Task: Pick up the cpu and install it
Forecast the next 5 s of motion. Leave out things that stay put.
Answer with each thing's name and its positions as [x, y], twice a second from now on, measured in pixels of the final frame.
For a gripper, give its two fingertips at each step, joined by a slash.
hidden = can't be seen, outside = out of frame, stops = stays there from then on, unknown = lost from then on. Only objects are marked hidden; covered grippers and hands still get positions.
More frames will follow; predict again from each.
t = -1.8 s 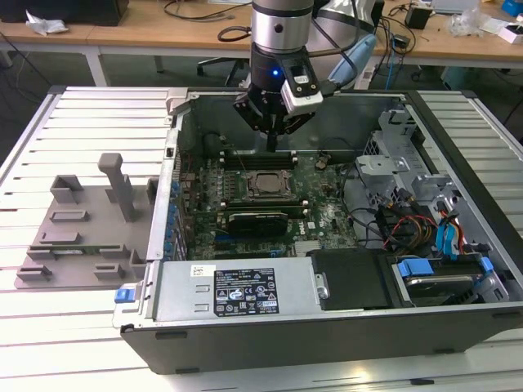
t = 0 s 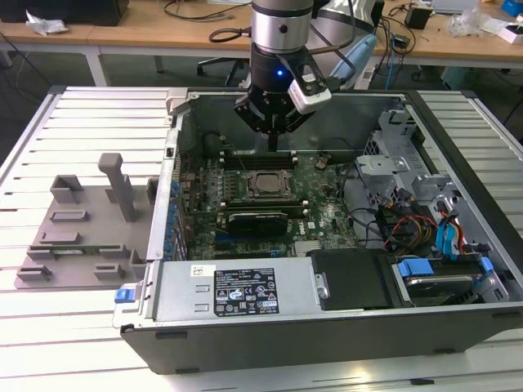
gripper: [271, 151]/[271, 151] [272, 151]/[271, 151] [272, 151]/[271, 151] [272, 151]/[272, 151] [272, 151]/[272, 151] [268, 151]/[268, 151] [267, 151]/[267, 151] [267, 151]/[267, 151] [264, 151]/[263, 151] [257, 151]/[257, 151] [251, 151]/[251, 151]

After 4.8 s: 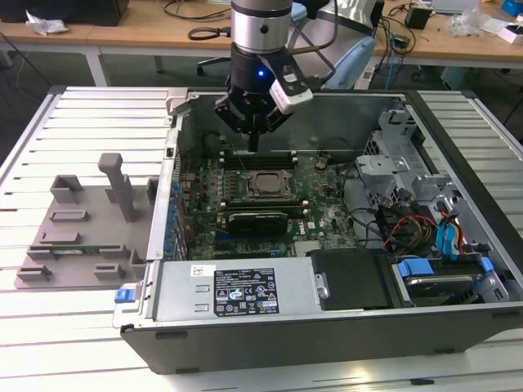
metal CPU socket lever: [239, 158] [239, 158] [239, 158] [239, 158] [239, 158] [239, 158] [239, 158] [240, 158] [242, 157] [250, 157] [261, 162]
gripper: [253, 151]/[253, 151] [249, 151]/[249, 151] [246, 152]/[246, 152] [239, 149]/[239, 149] [232, 148]/[232, 148] [228, 147]/[228, 148] [227, 149]/[227, 149] [228, 150]/[227, 150] [229, 150]/[229, 150] [241, 150]/[241, 150] [247, 150]/[247, 150]

